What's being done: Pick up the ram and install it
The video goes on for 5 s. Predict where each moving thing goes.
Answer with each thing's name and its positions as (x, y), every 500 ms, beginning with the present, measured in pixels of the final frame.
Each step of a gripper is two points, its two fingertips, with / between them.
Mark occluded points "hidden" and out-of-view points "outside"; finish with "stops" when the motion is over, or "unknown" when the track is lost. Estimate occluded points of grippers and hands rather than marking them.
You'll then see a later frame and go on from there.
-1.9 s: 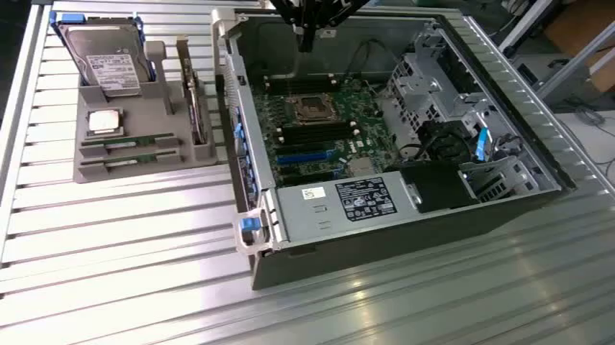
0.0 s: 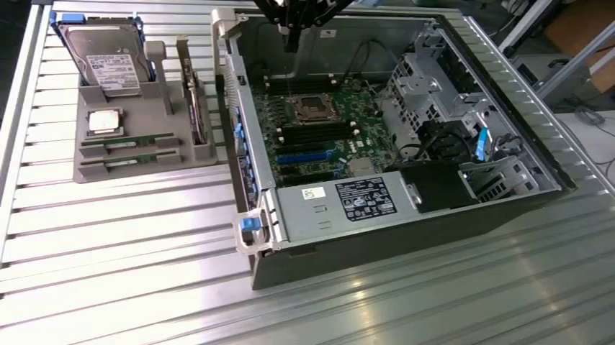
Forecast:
gripper: (293, 49)/(292, 49) (290, 49)/(290, 49) (289, 49)/(289, 49) (288, 49)/(287, 49) (286, 49)/(286, 49) (285, 49)/(285, 49) (284, 49)/(283, 49) (282, 49)/(282, 49) (280, 49)/(280, 49) stops

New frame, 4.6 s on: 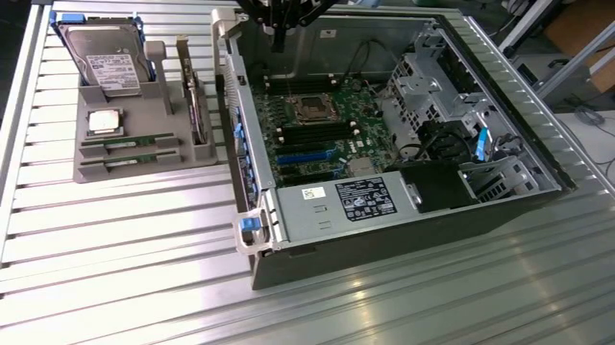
gripper: (278, 49)/(277, 49) (277, 49)/(276, 49) (275, 49)/(275, 49) (274, 49)/(274, 49) (273, 49)/(273, 49) (272, 49)/(271, 49) (270, 49)/(270, 49) (269, 49)/(269, 49) (268, 49)/(267, 49) stops

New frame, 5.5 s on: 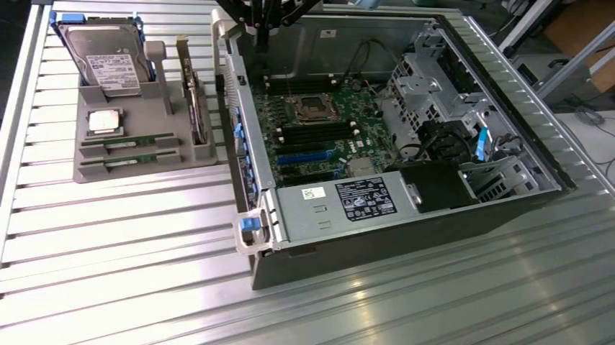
gripper: (262, 49)/(262, 49) (260, 49)/(259, 49) (257, 49)/(257, 49) (255, 49)/(255, 49) (253, 49)/(253, 49) (251, 49)/(251, 49) (250, 49)/(249, 49) (248, 49)/(247, 49) (246, 49)/(245, 49) (243, 49)/(243, 49) (241, 50)/(240, 50)

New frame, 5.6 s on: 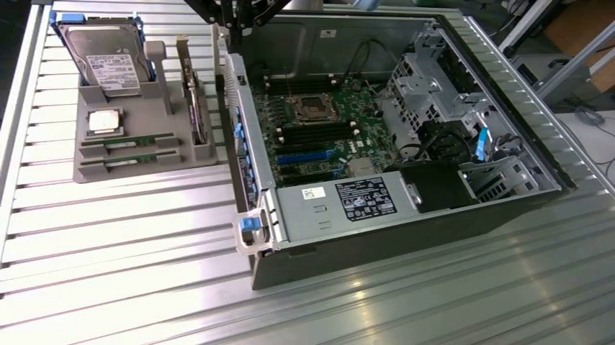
gripper: (237, 50)/(237, 50) (235, 50)/(235, 50) (233, 50)/(233, 50) (231, 50)/(230, 50) (227, 50)/(226, 50) (225, 50)/(224, 50) (221, 50)/(220, 50) (218, 50)/(217, 50) (215, 50)/(215, 50) (212, 50)/(211, 50) (208, 50)/(208, 50)

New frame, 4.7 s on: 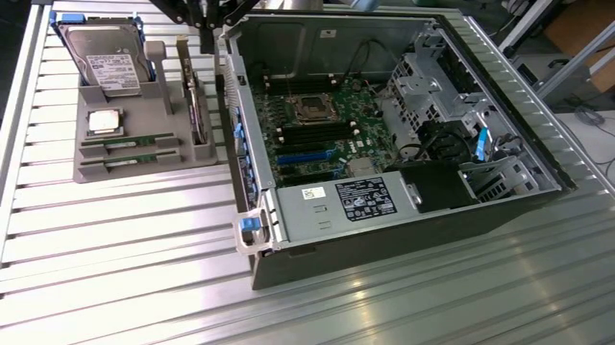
gripper: (210, 50)/(209, 50) (206, 50)/(206, 50) (203, 50)/(202, 50) (199, 50)/(198, 50) (196, 50)/(196, 50) (192, 50)/(192, 50) (189, 50)/(188, 50) (185, 50)/(185, 50) (183, 51)/(182, 50) stops

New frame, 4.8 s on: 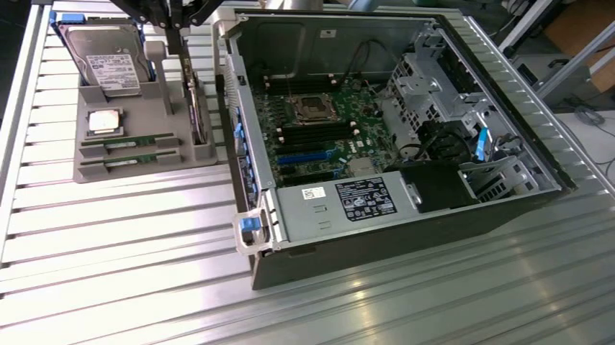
gripper: (179, 51)/(179, 51) (177, 51)/(176, 51) (175, 51)/(174, 51) (173, 51)/(172, 51) (169, 51)/(168, 51) (164, 51)/(164, 51) (160, 51)/(159, 51) (158, 51)/(157, 51) (155, 51)/(154, 51) (152, 51)/(152, 51) (149, 51)/(149, 51)

